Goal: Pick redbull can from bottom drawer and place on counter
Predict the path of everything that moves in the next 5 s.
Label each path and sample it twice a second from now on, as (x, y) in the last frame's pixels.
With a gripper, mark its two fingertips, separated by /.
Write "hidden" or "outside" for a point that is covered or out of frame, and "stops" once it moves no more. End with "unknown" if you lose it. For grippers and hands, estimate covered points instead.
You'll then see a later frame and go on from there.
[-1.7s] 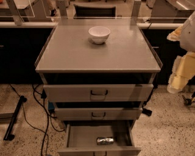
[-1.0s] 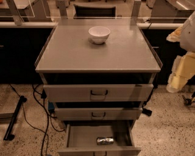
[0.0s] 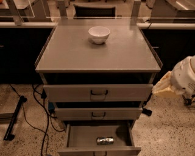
robot gripper: (154, 93)/(154, 90) (145, 107)/(145, 104) (142, 114)/(142, 111) (143, 119)/(142, 116) (140, 128)/(140, 124) (138, 132)/(137, 128) (135, 134)/(135, 130) (130, 135)/(130, 132) (124, 135)/(124, 133) (123, 136)/(123, 134) (121, 137)/(121, 135)

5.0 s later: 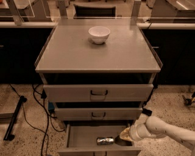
robot gripper: (121, 137)/(121, 135) (119, 137)/(118, 135) (116, 138)/(116, 133) (115, 139)/(116, 131) (116, 141)/(117, 131) (116, 143)/(116, 131) (115, 144)/(115, 131) (114, 145)/(114, 132) (113, 144)/(113, 133) (111, 146)/(111, 135) (110, 147)/(110, 136)

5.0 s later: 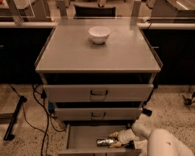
silver Red Bull can: (106, 142) (105, 143) (105, 143) (106, 141) (107, 138) (108, 135) (108, 132) (109, 128) (110, 124) (111, 120) (112, 116)
robot gripper: (110, 147)/(110, 136) (109, 147)/(109, 137) (109, 147)/(109, 138) (110, 144)/(110, 135) (112, 142)/(112, 133) (113, 138)/(113, 129) (113, 135)/(112, 126) (114, 132)/(113, 122) (116, 128)/(115, 118) (117, 124)/(116, 114) (118, 120)/(117, 109)

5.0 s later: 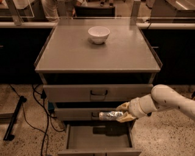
silver Red Bull can: (112, 116) (112, 103) (111, 95) (110, 85) (111, 69) (108, 55) (103, 52) (100, 52) (99, 55) stops
robot gripper: (118, 120)/(117, 109) (119, 107)/(118, 96) (119, 99)/(118, 87) (118, 90)/(118, 78) (119, 74)/(119, 61) (115, 60)/(116, 48) (110, 57)/(111, 46) (106, 57)/(108, 47) (105, 59)/(107, 49) stops

